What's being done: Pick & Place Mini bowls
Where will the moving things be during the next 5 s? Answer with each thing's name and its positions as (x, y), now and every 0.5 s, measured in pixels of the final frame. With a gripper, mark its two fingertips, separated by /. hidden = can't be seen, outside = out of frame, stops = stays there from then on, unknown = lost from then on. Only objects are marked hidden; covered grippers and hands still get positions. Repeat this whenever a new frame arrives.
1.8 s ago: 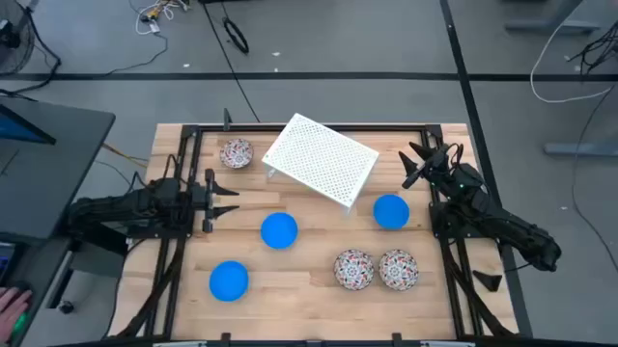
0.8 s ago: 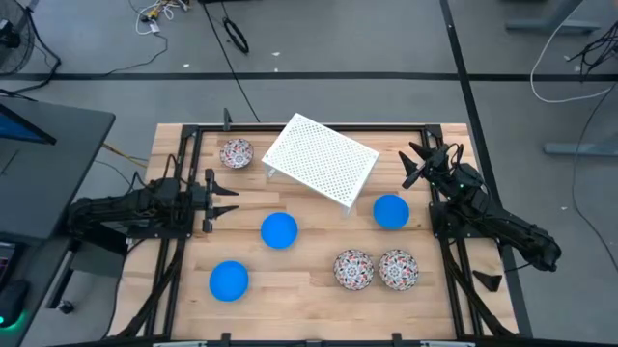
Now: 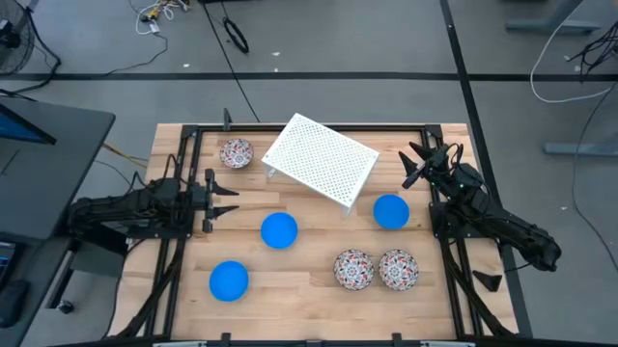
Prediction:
robot's right gripper: (399, 151)/(409, 143) (399, 151)/(409, 143) (399, 151)/(409, 143) (399, 151)/(409, 143) (400, 149)/(409, 142) (403, 146)/(413, 139) (406, 138)/(416, 131) (399, 142)/(408, 138) (390, 171)/(396, 169) (394, 206)/(399, 204) (396, 231)/(402, 228)

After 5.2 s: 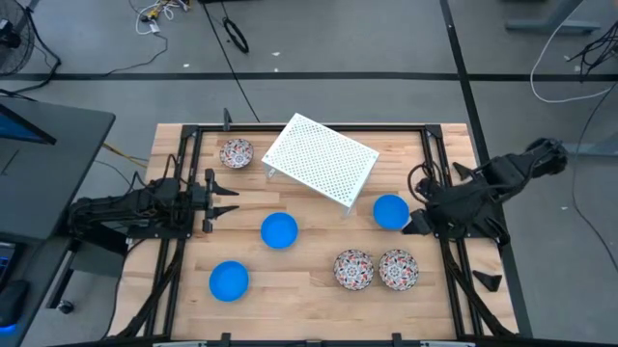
robot's right gripper: (402, 233)/(411, 228) (418, 237)/(431, 230) (417, 244)/(430, 237) (413, 255)/(424, 244) (414, 273)/(419, 257) (417, 273)/(428, 261) (414, 271)/(428, 265) (411, 266)/(425, 260) (404, 266)/(417, 261) (405, 267)/(413, 264) (406, 268)/(407, 268)

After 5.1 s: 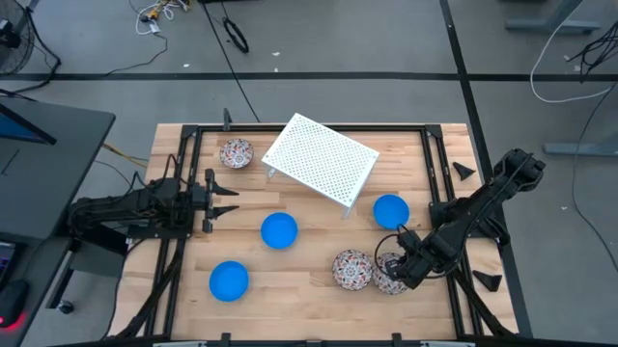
patterned ceramic bowl: (392, 274) (396, 273) (402, 276) (411, 277) (422, 269) (422, 256) (408, 247) (381, 230) (353, 217) (325, 206) (302, 200)
robot's right gripper: (406, 268)/(407, 268) (410, 267)/(411, 267) (413, 269)/(414, 269) (421, 270)/(421, 269) (430, 256)/(430, 255) (433, 244)/(434, 244) (412, 234)/(413, 233) (389, 218)/(389, 218) (365, 209)/(366, 208) (340, 200)/(341, 200) (314, 198)/(315, 198)

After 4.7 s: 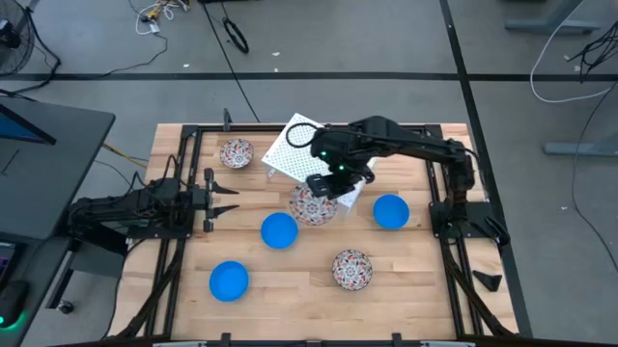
patterned ceramic bowl: (314, 202) (294, 199) (294, 196) (296, 195) (300, 193) stops
robot's left gripper: (239, 194)/(239, 206) (239, 193)/(239, 205) (238, 195)/(237, 206) (238, 189)/(236, 200) (252, 176)/(252, 185) (264, 174)/(271, 177) (278, 192)/(286, 193) (284, 191)/(293, 191) (289, 192)/(292, 193) stops
robot's right gripper: (328, 199)/(329, 198) (309, 195)/(310, 195) (309, 191)/(309, 191) (313, 190)/(314, 190) (314, 189)/(314, 189) (319, 185)/(320, 184) (319, 184)/(320, 184) (317, 186)/(317, 185) stops

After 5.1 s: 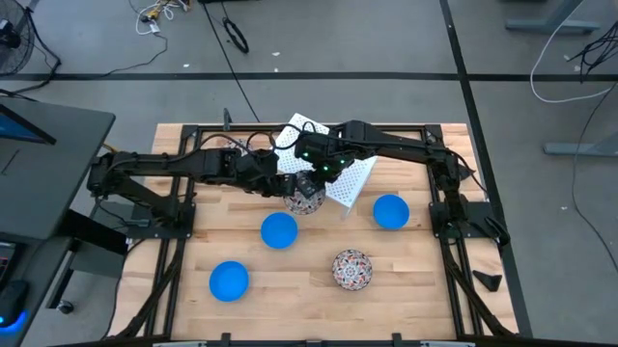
patterned ceramic bowl: (304, 194) (300, 195) (304, 195) (304, 200) (303, 198) (294, 189) (277, 176) (276, 167) (292, 148) (298, 136) (298, 133)
robot's left gripper: (292, 192)/(292, 192) (288, 193)/(289, 193) (293, 192)/(294, 192) (295, 198)/(295, 198) (295, 197)/(295, 197) (286, 186)/(286, 186) (263, 163)/(263, 163) (265, 163)/(266, 164) (284, 139)/(284, 139) (285, 131)/(286, 131) (286, 128)/(287, 128)
robot's right gripper: (313, 186)/(320, 181) (312, 184)/(322, 177) (315, 182)/(323, 174) (314, 184)/(318, 174) (323, 159)/(328, 149) (349, 142)/(354, 133) (351, 143)/(356, 134) (351, 147)/(356, 137) (355, 148)/(358, 137) stops

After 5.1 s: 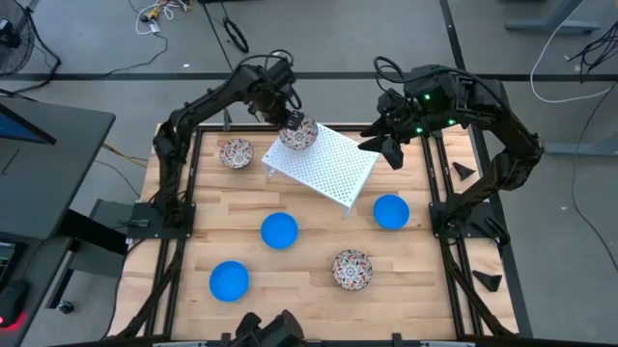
robot's left gripper: (286, 128)/(287, 128) (291, 135)/(292, 135) (287, 136)/(291, 137) (284, 134)/(292, 137) (281, 126)/(289, 129) (285, 127)/(291, 132) (297, 140)/(299, 149) (306, 160)/(305, 172) (295, 190)/(292, 203) (293, 200)/(289, 211) (284, 199)/(280, 210)
robot's right gripper: (358, 147)/(361, 135) (358, 146)/(360, 135) (358, 147)/(360, 135) (358, 147)/(360, 135) (358, 147)/(360, 135) (358, 146)/(360, 135) (356, 145)/(358, 133) (356, 157)/(357, 144) (360, 179)/(359, 165) (360, 182)/(360, 169) (366, 213)/(369, 200)

